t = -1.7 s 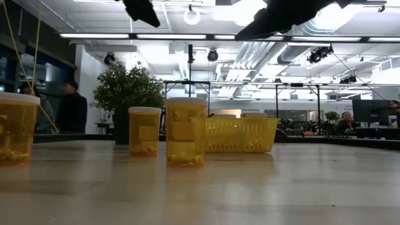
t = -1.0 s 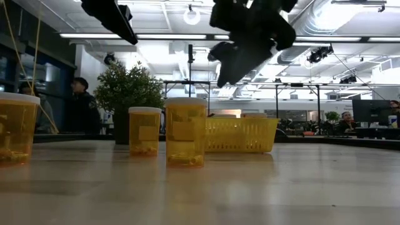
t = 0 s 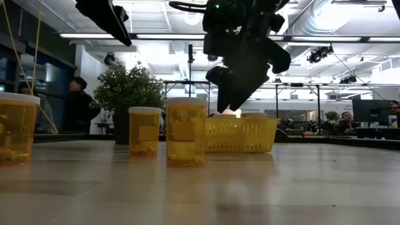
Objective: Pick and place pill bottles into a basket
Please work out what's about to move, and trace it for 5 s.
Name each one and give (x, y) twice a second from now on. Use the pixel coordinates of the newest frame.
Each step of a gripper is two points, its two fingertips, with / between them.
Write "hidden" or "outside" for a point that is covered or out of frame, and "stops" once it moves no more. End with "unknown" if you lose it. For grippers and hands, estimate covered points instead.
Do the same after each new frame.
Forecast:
robot's right gripper: (231, 111)/(219, 112) (201, 103)/(195, 103) (199, 115)/(199, 115) (209, 124)/(209, 124) (221, 129)/(221, 129) (213, 107)/(210, 108) (223, 113)/(212, 114) (229, 118)/(219, 120) (229, 118)/(219, 121) (237, 134)/(226, 135) (235, 134)/(226, 135)

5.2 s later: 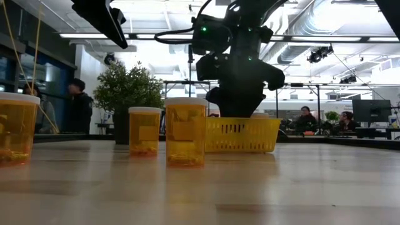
robot's right gripper: (234, 133)/(225, 135) (237, 135)/(223, 135) (235, 136)/(224, 135) (229, 135)/(222, 134) (228, 129)/(222, 129) (234, 130)/(218, 129) (236, 138)/(218, 135) (228, 136)/(218, 135) (227, 135)/(218, 134) (232, 138)/(213, 135) (236, 152)/(216, 147)

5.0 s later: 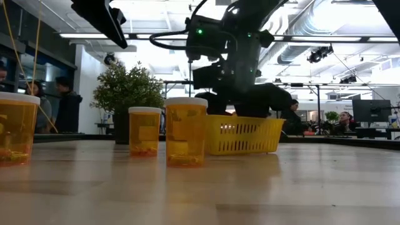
amber pill bottle with white cap: (226, 137) (222, 131) (218, 125) (215, 115) (213, 94) (211, 76) (208, 66) (206, 62) (198, 52) (192, 49) (187, 46)
robot's left gripper: (126, 48)/(120, 43) (127, 48)/(121, 42) (127, 48)/(121, 42) (127, 48)/(121, 42) (141, 34)/(136, 22) (157, 47)/(151, 29) (165, 69)/(160, 44) (186, 79)/(182, 45) (189, 67)/(182, 29) (190, 68)/(181, 28) (195, 67)/(188, 27)
robot's right gripper: (236, 152)/(216, 147) (232, 151)/(219, 147) (230, 147)/(218, 142) (221, 125)/(211, 122) (224, 96)/(212, 95) (224, 89)/(211, 83) (219, 80)/(207, 70) (217, 76)/(204, 66) (208, 67)/(196, 57) (197, 63)/(186, 52) (192, 61)/(181, 50)

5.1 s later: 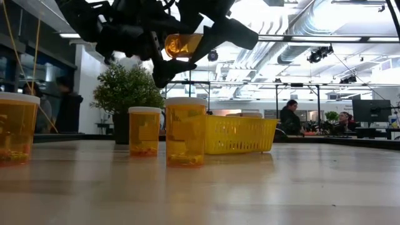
amber pill bottle with white cap: (186, 46) (186, 48) (188, 49) (189, 48) (190, 47) (191, 45) (194, 38) (197, 29) (200, 29) (203, 25) (208, 33)
robot's left gripper: (195, 68)/(188, 29) (195, 65)/(190, 39) (195, 63)/(191, 41) (196, 61)/(192, 40) (196, 63)/(193, 43) (197, 60)/(194, 42) (201, 51)/(197, 34) (204, 40)/(200, 25) (207, 40)/(207, 28) (209, 36)/(209, 23) (214, 43)/(216, 31)
robot's right gripper: (192, 61)/(181, 50) (194, 60)/(182, 49) (195, 61)/(181, 47) (202, 59)/(185, 41) (212, 49)/(198, 32) (230, 29)/(223, 15) (253, 32)/(252, 34) (274, 40)/(272, 47) (276, 37)/(274, 42) (275, 39)/(273, 45) (275, 43)/(273, 49)

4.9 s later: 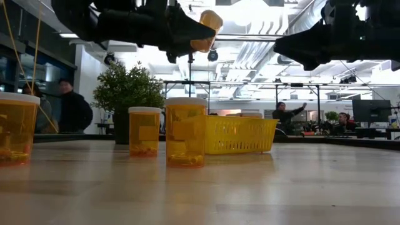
amber pill bottle with white cap: (207, 31) (211, 41) (216, 49) (214, 58) (216, 73) (216, 76) (217, 72) (218, 69) (225, 59) (229, 52) (230, 50)
robot's left gripper: (213, 43)/(215, 32) (218, 50)/(221, 39) (221, 60)/(225, 50) (220, 68)/(224, 59) (221, 86)/(226, 78) (221, 88)/(226, 81) (223, 84)/(227, 76) (224, 82)/(227, 75) (233, 68)/(236, 60) (237, 64)/(240, 55) (240, 61)/(244, 52)
robot's right gripper: (275, 42)/(273, 48) (275, 48)/(273, 54) (275, 49)/(273, 55) (275, 52)/(273, 58) (275, 54)/(273, 59) (275, 58)/(273, 66) (258, 51)/(254, 65) (230, 59)/(228, 71) (226, 40)/(222, 56) (225, 40)/(220, 55) (225, 40)/(221, 52)

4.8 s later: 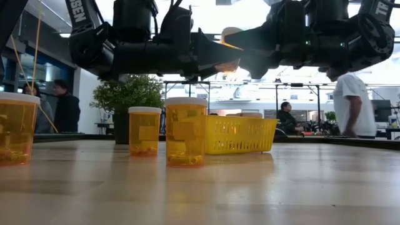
amber pill bottle with white cap: (230, 50) (231, 51) (232, 52) (229, 60) (223, 74) (217, 94) (218, 99) (220, 98) (222, 96) (221, 108) (220, 115)
robot's left gripper: (238, 61)/(241, 52) (240, 62)/(244, 54) (238, 77)/(243, 67) (214, 78)/(214, 67) (197, 74)/(197, 64) (194, 75)/(195, 66) (191, 79)/(192, 71) (187, 85)/(187, 79) (183, 76)/(182, 67) stops
robot's right gripper: (225, 40)/(221, 54) (224, 42)/(221, 51) (224, 43)/(221, 51) (223, 48)/(221, 56) (217, 71)/(217, 77) (204, 90)/(207, 94) (212, 94)/(219, 97) (208, 98)/(217, 101) (208, 91)/(219, 95) (210, 106)/(222, 108) (207, 110)/(218, 113)

